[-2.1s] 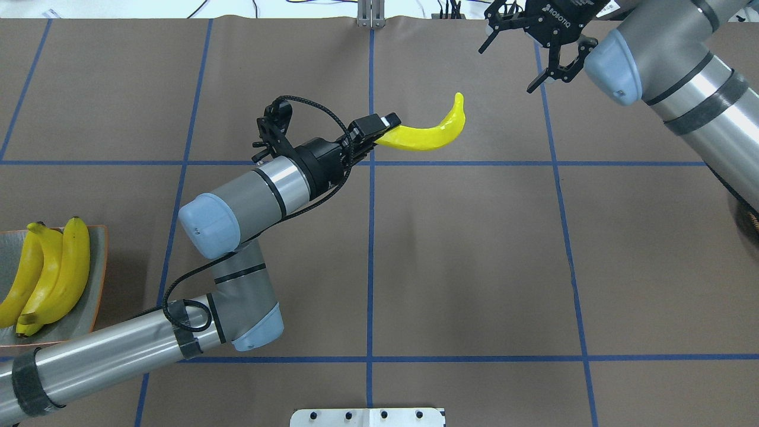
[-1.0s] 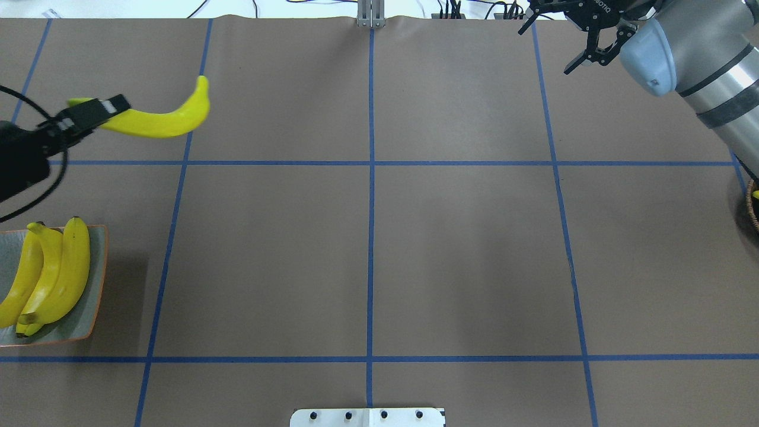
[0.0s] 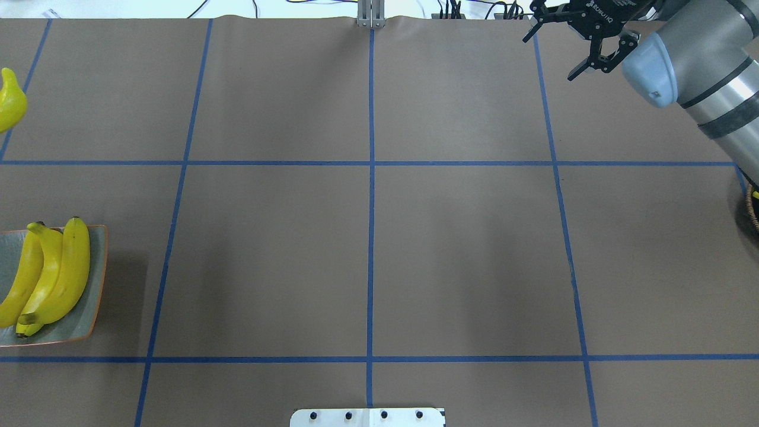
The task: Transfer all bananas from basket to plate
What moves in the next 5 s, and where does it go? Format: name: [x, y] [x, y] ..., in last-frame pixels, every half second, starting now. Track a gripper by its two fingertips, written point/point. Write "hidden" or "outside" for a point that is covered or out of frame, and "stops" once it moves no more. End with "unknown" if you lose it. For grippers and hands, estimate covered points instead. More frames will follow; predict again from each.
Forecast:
yellow banana: [5, 109] [13, 144] [49, 187] [62, 202] [53, 202] [54, 211] [61, 225] [67, 240] [72, 246] [76, 251] [83, 258]
robot's left gripper: outside outside [6, 187]/[23, 179] [19, 203]/[38, 197] [6, 202]/[25, 198] [13, 215]/[32, 212] [17, 227]/[36, 224] [31, 242]/[49, 240] [40, 251]/[57, 249] [41, 253]/[58, 250] [49, 260]/[63, 256]
robot's right gripper: [528, 43]/[569, 77] [522, 49]/[564, 82] [517, 55]/[559, 87] [518, 58]/[559, 90] [520, 60]/[561, 92] [522, 63]/[562, 94] [523, 64]/[564, 95] [523, 64]/[564, 95] [526, 66]/[567, 96] stops

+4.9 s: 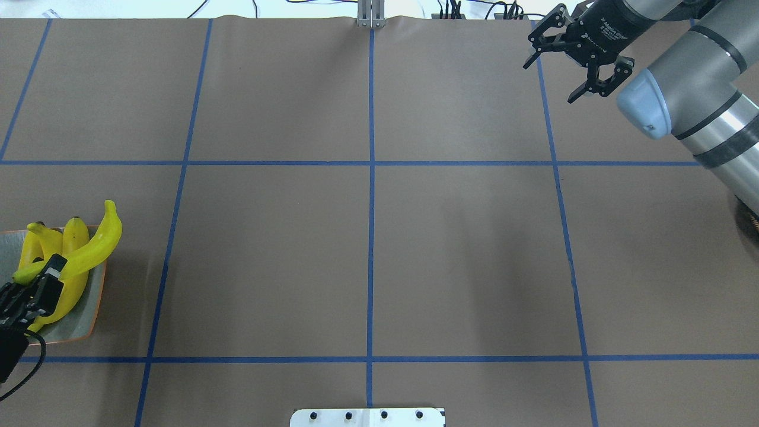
yellow banana: [81, 256] [90, 262] [81, 265] [67, 276] [64, 286] [34, 289] [28, 290] [38, 301] [38, 304] [15, 296] [26, 300]
robot's left gripper: [46, 258]/[62, 255] [56, 263]/[68, 258] [51, 264]/[58, 256] [28, 277]/[32, 267] [27, 288]/[25, 277] outside outside outside outside outside outside
robot's right gripper: [528, 69]/[568, 99] [526, 72]/[567, 103] [523, 78]/[564, 107] [516, 86]/[557, 114] [513, 89]/[554, 116] [513, 91]/[554, 118] [508, 97]/[550, 123] [508, 101]/[550, 126] [507, 104]/[549, 129] [503, 109]/[545, 133] [501, 113]/[543, 136]

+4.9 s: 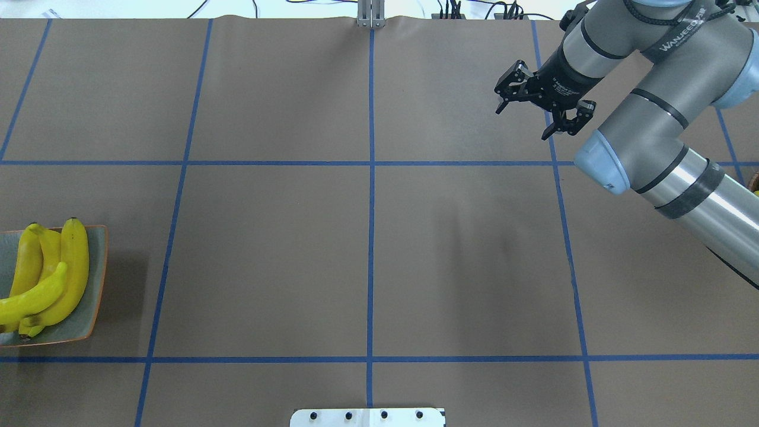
yellow banana: [26, 301] [25, 298] [23, 295] [26, 296] [26, 282] [25, 267] [25, 267] [25, 267] [25, 267] hidden hidden
robot's left gripper: outside outside outside outside outside outside outside outside [71, 274]/[47, 233] [141, 209]/[131, 162] [176, 90]/[178, 29]
robot's right gripper: [501, 112]/[543, 136] [499, 116]/[541, 139] [496, 121]/[538, 143] [494, 124]/[536, 146] [494, 126]/[536, 147] [494, 126]/[536, 147] [496, 128]/[538, 149] [497, 131]/[539, 152] [501, 134]/[543, 155] stops

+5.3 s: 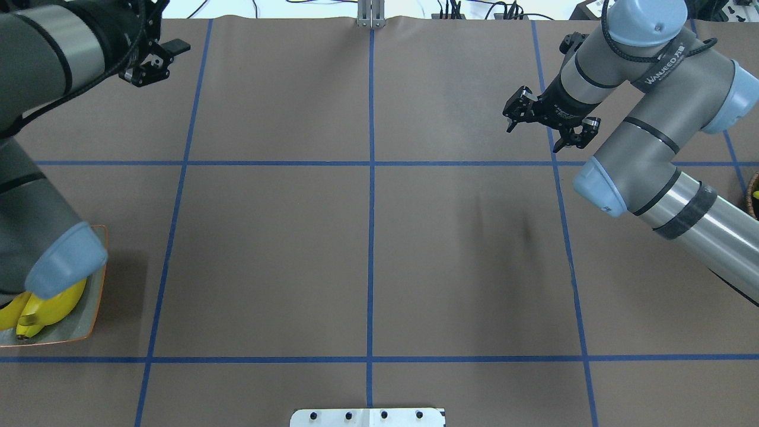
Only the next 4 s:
robot's left gripper: [184, 40]/outside outside outside outside/[7, 41] outside outside outside outside outside
robot's right gripper: [511, 132]/[553, 150] [550, 118]/[593, 130] [617, 105]/[664, 111] [675, 108]/[723, 110] [749, 116]/outside outside outside outside outside

